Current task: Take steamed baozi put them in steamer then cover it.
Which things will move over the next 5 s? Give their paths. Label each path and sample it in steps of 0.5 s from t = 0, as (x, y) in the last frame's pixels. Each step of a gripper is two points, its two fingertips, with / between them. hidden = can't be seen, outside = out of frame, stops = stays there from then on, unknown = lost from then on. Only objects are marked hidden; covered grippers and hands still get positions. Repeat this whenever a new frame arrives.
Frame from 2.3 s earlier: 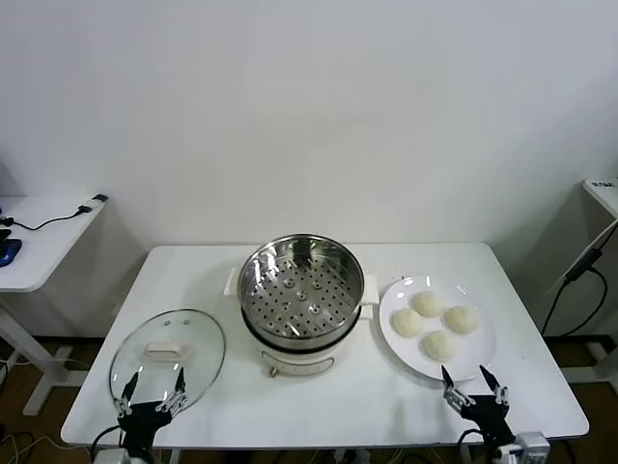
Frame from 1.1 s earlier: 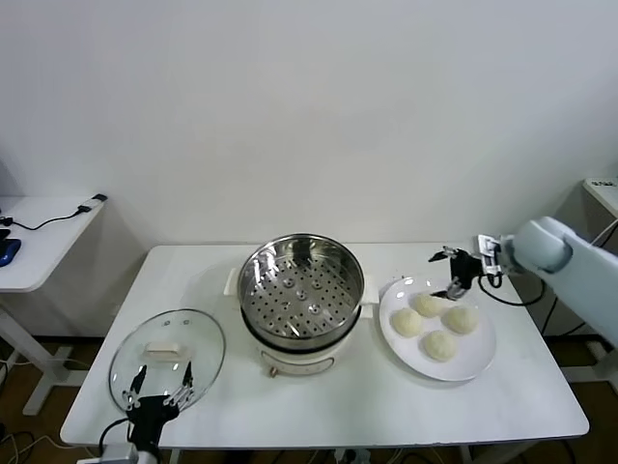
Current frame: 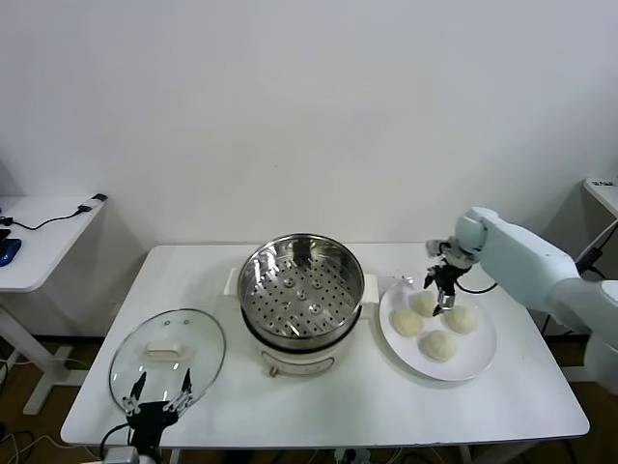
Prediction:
white baozi: (426, 304) (426, 303) (379, 262) (338, 232) (325, 245) (313, 257) (302, 268) stops
robot's right gripper: (429, 291)/(437, 319) (428, 296)/(433, 315) (392, 233)/(402, 252) (311, 252)/(334, 264) (304, 268)/(328, 274) (292, 266)/(320, 274) (299, 241)/(333, 253) (397, 232)/(423, 260) (420, 287)/(432, 320) (413, 306)/(418, 337) (409, 313)/(413, 337)

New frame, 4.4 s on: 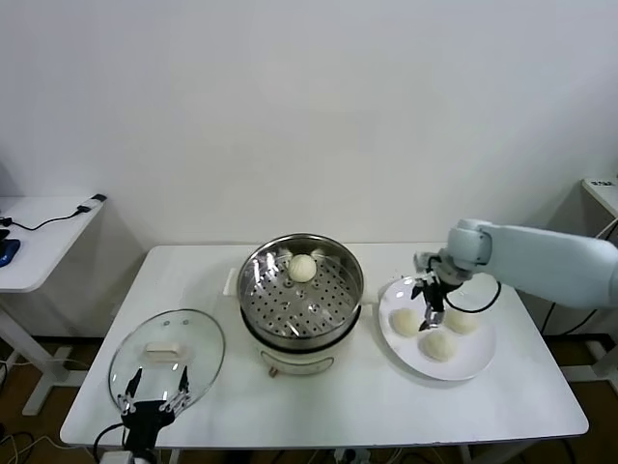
white baozi: (407, 322) (405, 322) (379, 314) (335, 300) (292, 286) (271, 288) (270, 293) stops
robot's right gripper: (414, 304)/(420, 336) (409, 312)/(412, 338) (408, 277)/(412, 300) (325, 228)/(327, 254) (281, 266)/(282, 292) (274, 280)/(274, 307) (290, 255)/(294, 290) (405, 250)/(417, 285) (450, 308)/(462, 343) (447, 329)/(455, 364) (440, 335)/(444, 363)

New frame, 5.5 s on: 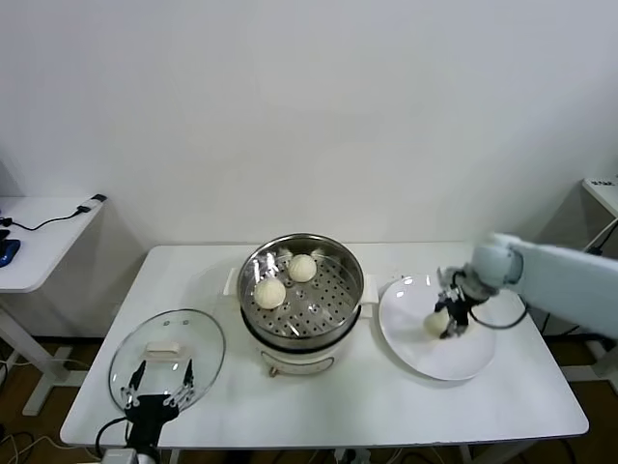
white baozi: (437, 324) (379, 248) (316, 284) (303, 319) (298, 320) stops
white baozi: (462, 319) (462, 319) (462, 319) (462, 319) (462, 319) (462, 319) (462, 319) (462, 319) (461, 319) (455, 305) (416, 262)
robot's right gripper: (436, 305)/(442, 331) (352, 237)/(374, 260) (299, 294)/(330, 302) (289, 326)/(319, 329) (276, 320)/(316, 324) (346, 256)/(384, 274) (442, 266)/(463, 297) (465, 292)/(477, 323) (461, 304)/(470, 334) (461, 305)/(467, 328) (421, 241)/(429, 264)

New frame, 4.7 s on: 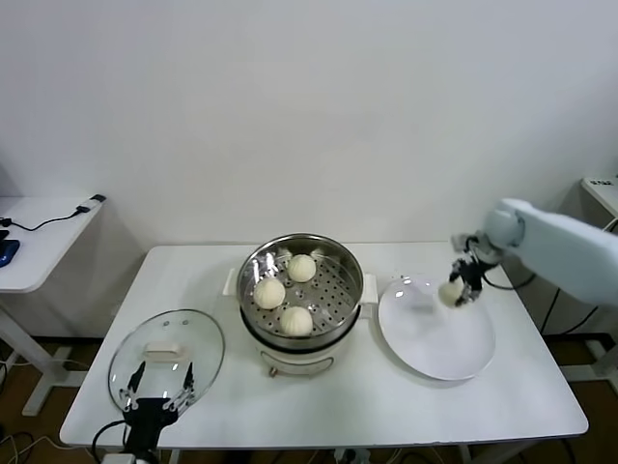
white baozi: (451, 293) (386, 236) (332, 262) (331, 286) (328, 291) stops
robot's left gripper: (145, 363)/(191, 363) (152, 358)/(197, 358) (152, 355)/(198, 355) (153, 355)/(198, 355) (152, 356)/(197, 357) (151, 353)/(196, 353) (138, 339)/(184, 337) (130, 335)/(178, 333) (110, 329)/(156, 337) (136, 343)/(158, 360) (145, 337)/(159, 355)
robot's right gripper: (450, 281)/(457, 303) (380, 228)/(388, 253) (334, 255)/(339, 281) (333, 278)/(337, 302) (330, 274)/(336, 307) (316, 193)/(309, 227) (392, 159)/(364, 180) (446, 241)/(412, 250) (455, 333)/(420, 336) (469, 354)/(431, 355) (478, 362)/(439, 361)

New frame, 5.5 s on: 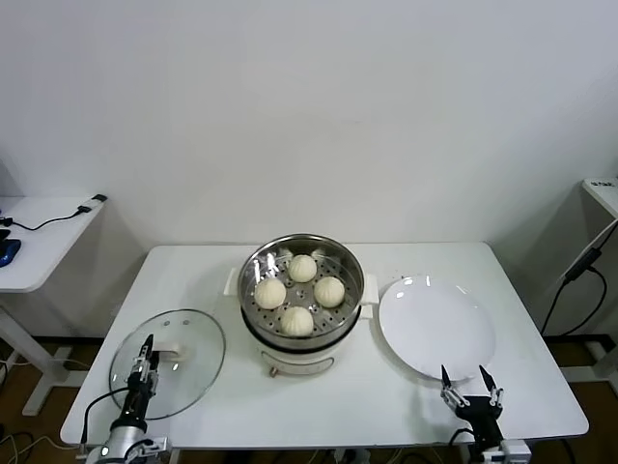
glass lid with white handle: (167, 363) (163, 361) (148, 347) (138, 298) (210, 282) (281, 282) (294, 283) (301, 285) stops
robot's left gripper: (151, 336)/(158, 347) (153, 340)/(155, 342) (134, 324)/(135, 326) (116, 272)/(118, 274) (191, 251)/(193, 254) (265, 248)/(266, 251) (291, 249)/(291, 251) (292, 254)/(293, 256) (291, 256)/(291, 259) (293, 251)/(298, 269) (269, 253)/(295, 279)
robot's right gripper: (477, 370)/(439, 370) (475, 374)/(437, 374) (476, 368)/(437, 368) (474, 355)/(435, 356) (474, 354)/(434, 356) (477, 358)/(437, 359) (482, 359)/(442, 359) (482, 357)/(442, 357) (479, 356)/(439, 356) (475, 352)/(435, 354) (471, 346)/(431, 348)

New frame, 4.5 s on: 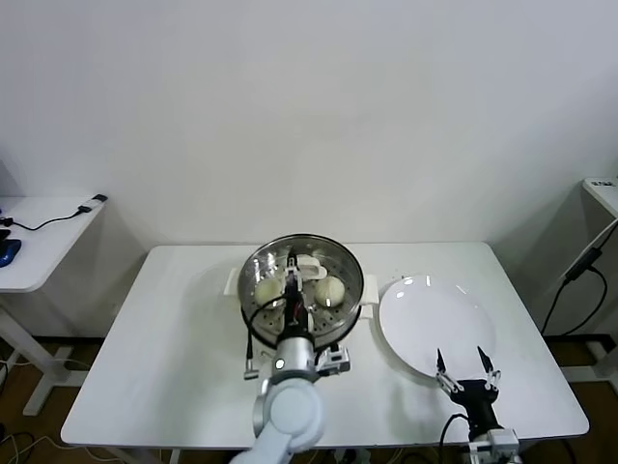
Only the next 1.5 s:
robot's left gripper: (293, 251)/(298, 269) (269, 253)/(295, 279) (184, 289)/(227, 301) (163, 330)/(204, 332)
robot's right gripper: (475, 352)/(435, 354) (471, 346)/(431, 348) (465, 344)/(425, 346) (464, 350)/(426, 350)

